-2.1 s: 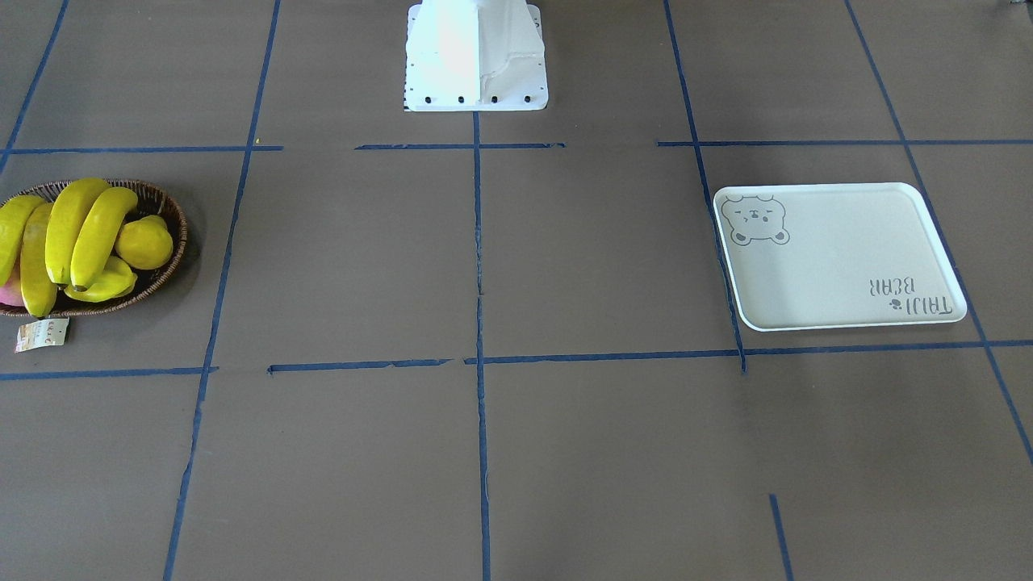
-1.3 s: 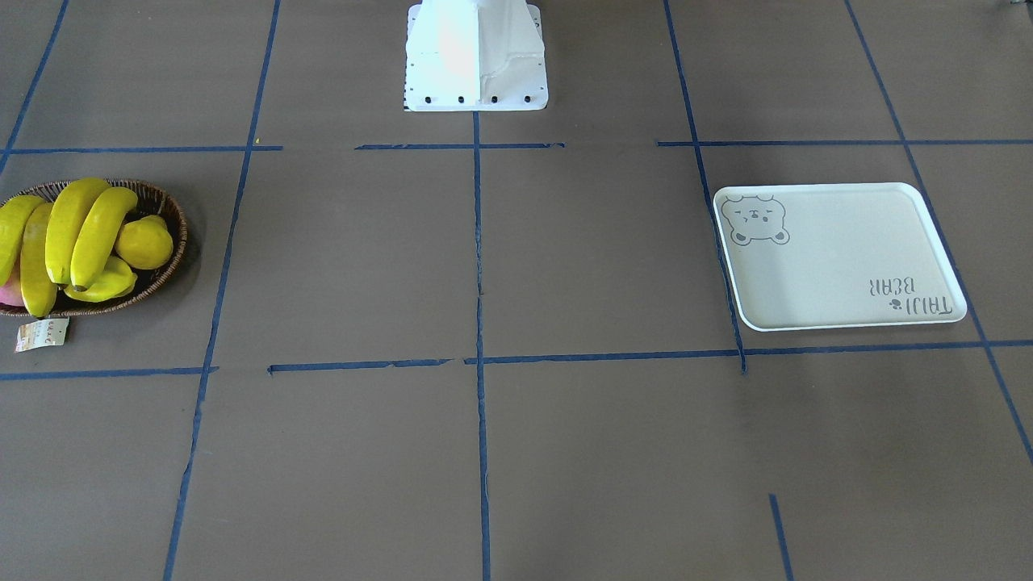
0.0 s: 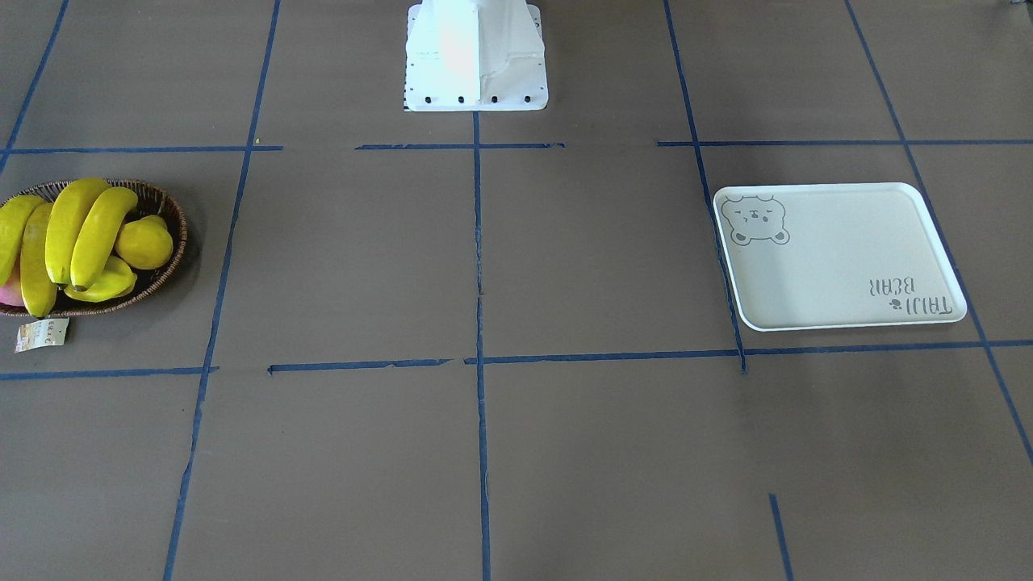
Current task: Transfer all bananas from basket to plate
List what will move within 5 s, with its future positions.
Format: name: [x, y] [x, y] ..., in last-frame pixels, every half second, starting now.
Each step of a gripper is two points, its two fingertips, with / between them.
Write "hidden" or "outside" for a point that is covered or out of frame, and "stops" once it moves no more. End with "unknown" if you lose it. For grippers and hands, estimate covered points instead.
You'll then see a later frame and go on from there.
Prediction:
robot's right gripper: outside outside outside outside [32, 189]/outside [37, 202]/outside [38, 205]/outside [33, 209]/outside [29, 211]/[3, 218] [10, 202]/outside outside

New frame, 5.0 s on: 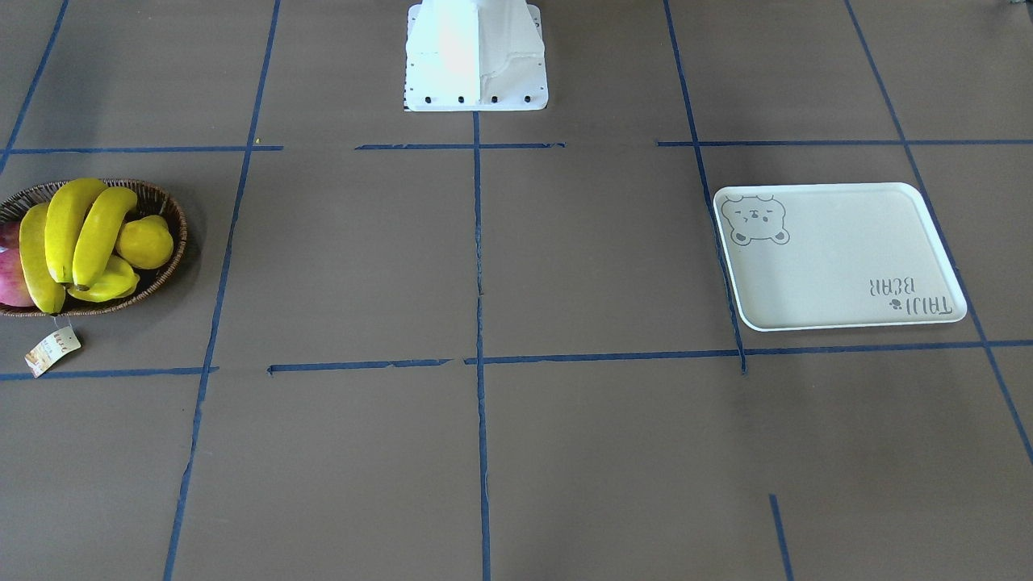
yellow banana: hidden hidden hidden [265, 234] [367, 205] [446, 182] [459, 176] [475, 176] [497, 193] [519, 210] [643, 219]
robot's left gripper: outside outside outside/[978, 236] [774, 275]/[721, 259] [613, 235]/[569, 213] [517, 192]/[471, 160] [499, 188]/[452, 154] [480, 184]/[437, 154] [464, 184]/[447, 172] [497, 211]/[480, 201] [670, 283]/[654, 284]
robot's right gripper: outside outside [114, 215]/[90, 226] [316, 193]/[293, 204] [432, 166]/[408, 177] [469, 139]/[446, 152] [482, 125]/[461, 139] [484, 123]/[463, 138] [487, 116]/[459, 136] [484, 89]/[431, 128] [426, 114]/[369, 140]

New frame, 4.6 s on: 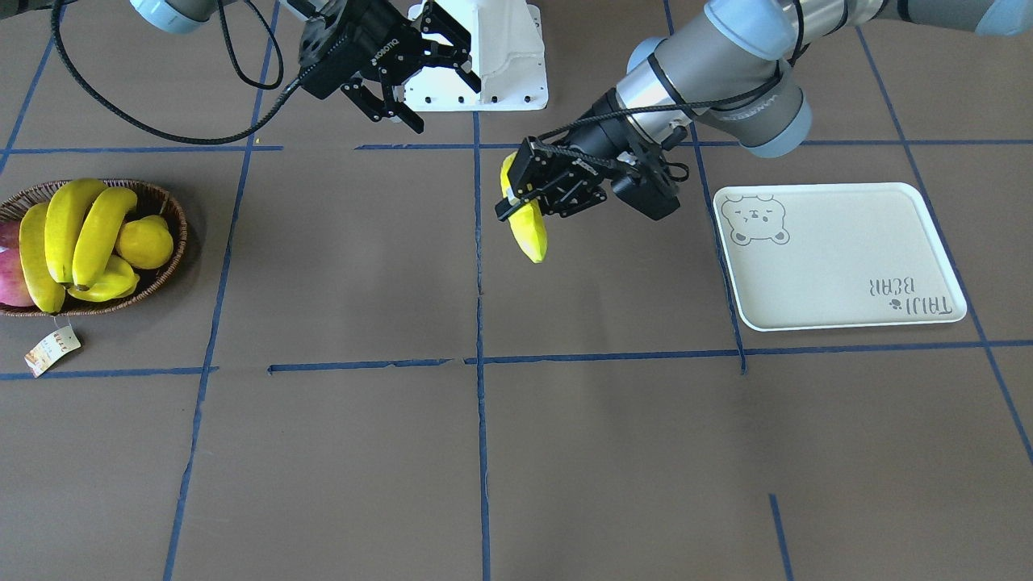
yellow banana: [523, 213] [672, 221] [821, 228] [898, 237] [903, 245] stops
robot's left gripper: [518, 225]/[501, 217] [713, 284]/[697, 286] [859, 262]/[842, 267] [910, 252]/[893, 259] [923, 253]/[892, 266] [916, 245]/[869, 259] [876, 244]/[827, 255] [830, 251]/[781, 265] [813, 250]/[763, 263] stops
robot's right gripper: [476, 89]/[424, 126] [413, 123]/[356, 146] [359, 158]/[301, 171] [326, 174]/[269, 182] [317, 178]/[260, 184] [236, 185]/[175, 190] [128, 180]/[57, 187] [94, 184]/[29, 196] [87, 198]/[28, 208] [86, 199]/[43, 207] [83, 201]/[53, 207]

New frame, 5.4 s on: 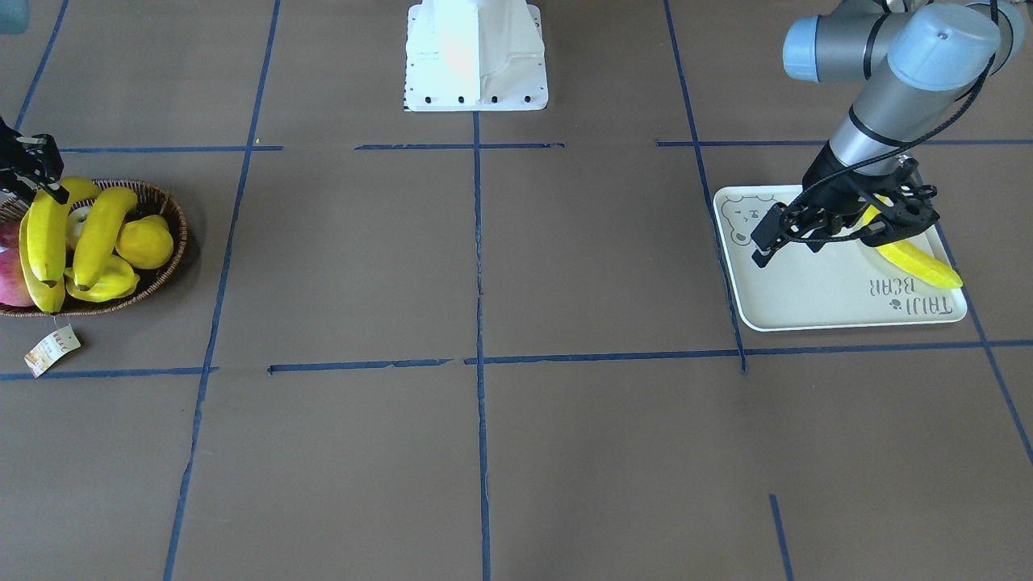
yellow banana: [50, 226] [25, 168] [67, 135] [247, 151] [410, 166] [426, 164] [441, 163] [460, 167] [486, 186] [648, 241] [782, 241]
robot's left gripper: [809, 250]/[760, 263] [805, 249]/[756, 263] [760, 249]/[710, 258] [636, 229]/[588, 219] [532, 200]/[483, 178] [481, 190]/[428, 162] [462, 187]/[411, 161] [442, 184]/[424, 175] [471, 206]/[452, 199] [644, 277]/[628, 277] [797, 275]/[783, 282]
robot's right gripper: [67, 199]/[43, 204] outside [2, 133]/outside [270, 163]/[251, 173] [426, 132]/[406, 144] [457, 122]/[438, 135] [461, 119]/[442, 132] [461, 115]/[439, 131] [463, 92]/[413, 127] [423, 90]/[372, 123] [402, 106]/[350, 135]

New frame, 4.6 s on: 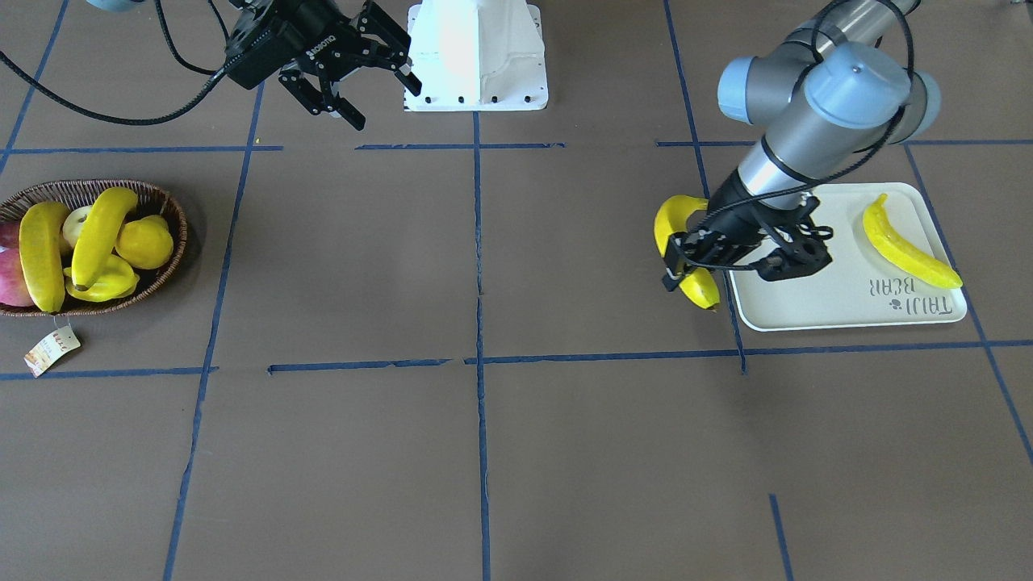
yellow banana: [681, 250] [806, 239] [832, 242] [846, 248] stops
yellow banana: [98, 232] [98, 232] [98, 232] [98, 232] [98, 232] [98, 232] [85, 227] [65, 220] [46, 212] [127, 193] [263, 168]
robot's left gripper: [681, 284]/[665, 286] [816, 271]/[803, 278] [863, 261]/[846, 271] [877, 250]/[833, 268] [861, 238]/[814, 250] [855, 235]/[808, 246] [854, 233]/[807, 245] [855, 232]/[808, 243] [851, 226]/[804, 236] [825, 222]/[778, 229] [689, 222]/[639, 216]
robot's right gripper: [417, 92]/[366, 124] [401, 108]/[349, 136] [394, 117]/[342, 143] [313, 154]/[256, 169] [196, 171]/[135, 180] [143, 188]/[81, 189] [144, 207]/[83, 206] [127, 214]/[87, 213] [79, 204]/[50, 203] [152, 184]/[126, 190] [368, 143]/[346, 155]

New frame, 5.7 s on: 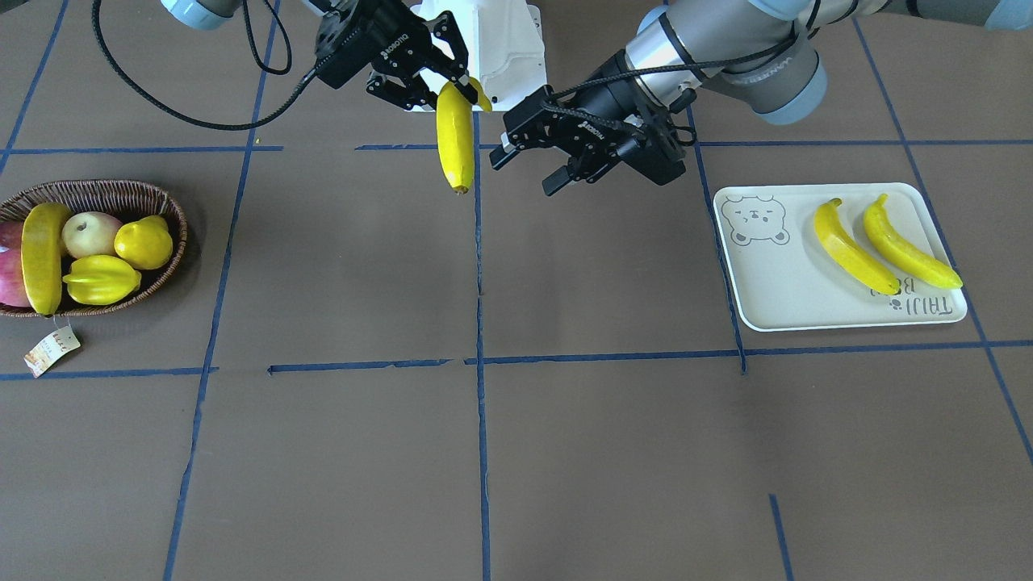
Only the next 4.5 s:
yellow banana: [457, 132] [463, 134] [468, 135] [505, 155] [574, 195] [643, 235] [715, 241] [787, 247] [825, 250] [825, 250]
robot's left gripper: [543, 190]/[495, 165] [495, 158]/[446, 127] [480, 147]/[437, 120] [468, 146]/[448, 134] [496, 173]/[475, 164] [638, 248]/[619, 249] [779, 259]/[761, 264] [834, 252]/[812, 259] [843, 240]/[796, 254] [814, 240]/[766, 251]
robot's right gripper: [474, 99]/[452, 115] [486, 98]/[464, 114] [486, 96]/[465, 112] [493, 87]/[458, 112] [491, 66]/[441, 104] [437, 67]/[385, 98] [340, 126]/[278, 136] [227, 164]/[156, 170] [127, 181]/[50, 187] [62, 179]/outside

